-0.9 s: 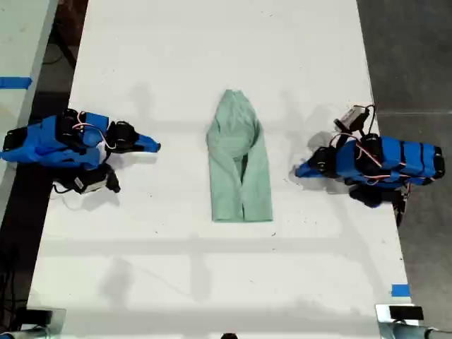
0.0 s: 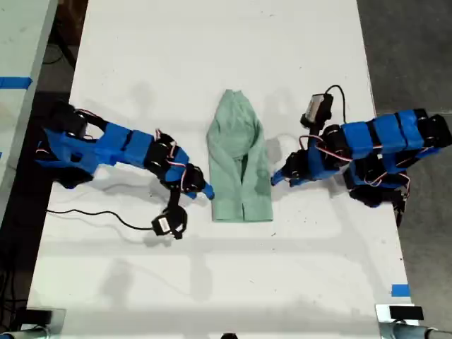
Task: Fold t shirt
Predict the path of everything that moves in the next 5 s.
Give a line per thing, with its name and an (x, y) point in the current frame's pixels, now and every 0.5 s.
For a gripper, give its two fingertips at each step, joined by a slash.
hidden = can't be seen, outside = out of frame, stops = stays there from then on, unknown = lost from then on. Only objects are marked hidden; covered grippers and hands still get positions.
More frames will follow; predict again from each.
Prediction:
green t-shirt: (239, 160) (239, 160) (239, 160) (238, 162) (242, 134) stops
robot's left gripper: (201, 197)/(210, 197) (218, 210)/(228, 210) (220, 211)/(221, 211) (218, 209)/(219, 209) (226, 146)/(226, 146) (221, 103)/(226, 100) (187, 70)/(187, 70) (161, 159)/(161, 159) (152, 169)/(152, 169) (152, 176)/(156, 174) (152, 176)/(156, 174)
robot's right gripper: (285, 180)/(297, 183) (276, 188)/(288, 190) (268, 198)/(279, 199) (260, 200)/(262, 200) (258, 132)/(260, 133) (271, 95)/(282, 102) (295, 95)/(299, 98) (295, 168)/(297, 169) (300, 184)/(301, 184) stops

